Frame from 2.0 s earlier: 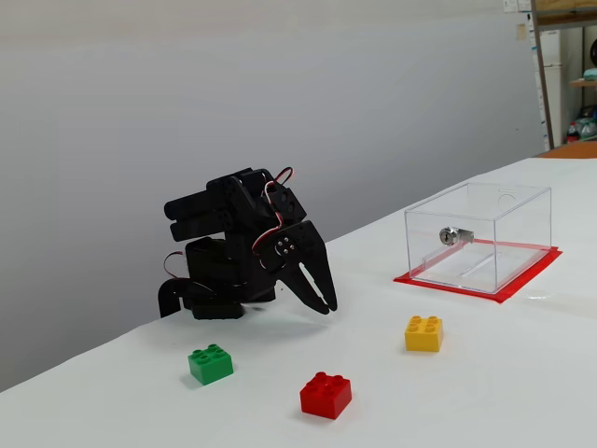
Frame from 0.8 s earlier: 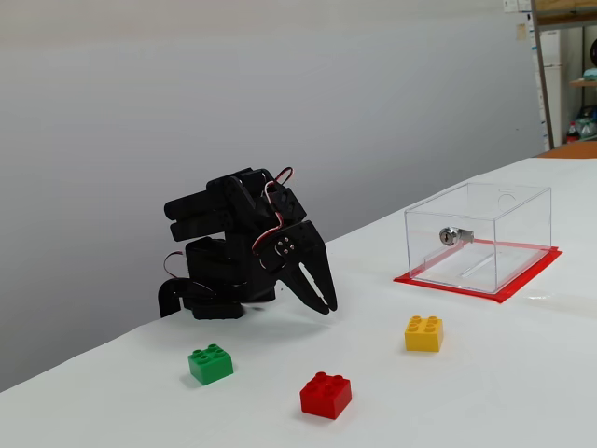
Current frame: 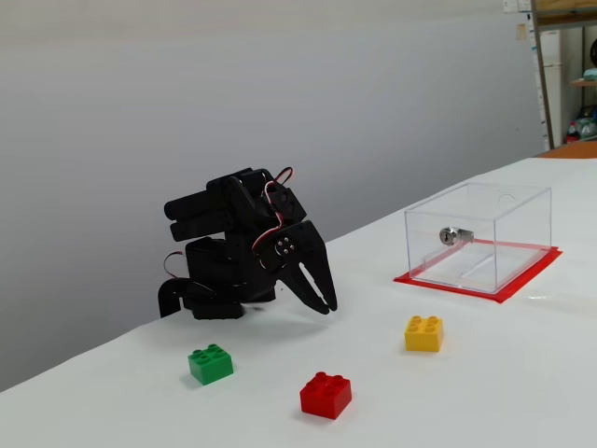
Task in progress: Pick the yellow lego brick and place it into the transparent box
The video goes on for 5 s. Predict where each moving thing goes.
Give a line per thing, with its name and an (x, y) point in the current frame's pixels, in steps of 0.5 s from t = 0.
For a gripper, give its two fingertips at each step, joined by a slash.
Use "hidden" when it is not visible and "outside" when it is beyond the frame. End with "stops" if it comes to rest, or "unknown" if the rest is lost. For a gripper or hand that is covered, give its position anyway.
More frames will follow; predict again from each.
black robot gripper: (326, 313)/(334, 309) (326, 313)/(334, 309) (326, 313)/(334, 309) (326, 313)/(334, 309) (326, 300)/(334, 296) (330, 267)/(338, 263) (342, 224)/(351, 221) (340, 237)/(367, 224) (357, 263)/(382, 250) (359, 288)/(390, 275) (368, 312)/(403, 296)

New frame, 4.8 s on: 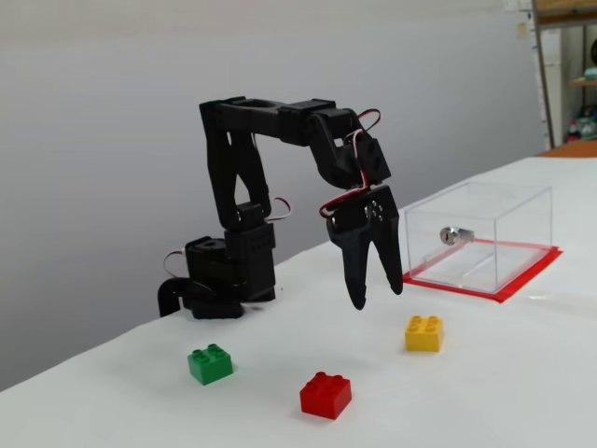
yellow lego brick: (424, 333) (424, 333) (424, 333) (424, 333) (424, 333) (424, 333) (424, 333) (424, 332) (431, 313) (442, 257) (445, 184)
black robot gripper: (360, 308)/(398, 293) (379, 317)/(411, 300) (397, 326)/(423, 306) (412, 335)/(432, 313) (411, 342)/(430, 318) (411, 349)/(428, 323) (413, 353)/(428, 327) (418, 351)/(429, 326) (427, 329)/(435, 308) (440, 271)/(445, 252) (447, 195)/(446, 181)

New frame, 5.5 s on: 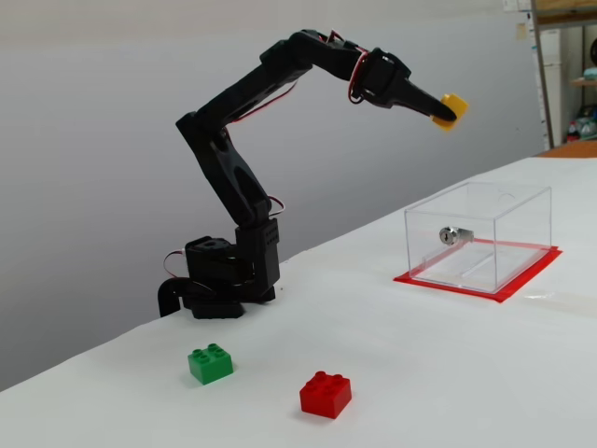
yellow lego brick: (449, 111) (450, 96) (463, 110) (481, 129) (488, 136) (491, 176) (498, 251) stops
black robot gripper: (454, 119)/(448, 110) (459, 99)/(448, 96) (474, 113)/(460, 113) (493, 133)/(477, 134) (500, 141)/(482, 142) (503, 141)/(482, 144) (510, 138)/(481, 144) (502, 140)/(481, 142) (466, 143)/(459, 143) (415, 157)/(411, 158) (379, 191)/(375, 193)

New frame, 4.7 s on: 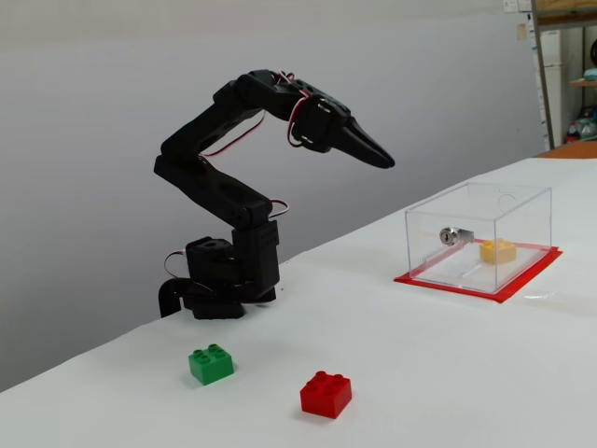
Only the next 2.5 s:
black robot gripper: (393, 165)/(388, 167) (370, 208)/(366, 210) (361, 260)/(357, 262) (360, 276)/(355, 278) (359, 283)/(355, 285) (359, 288)/(354, 291)

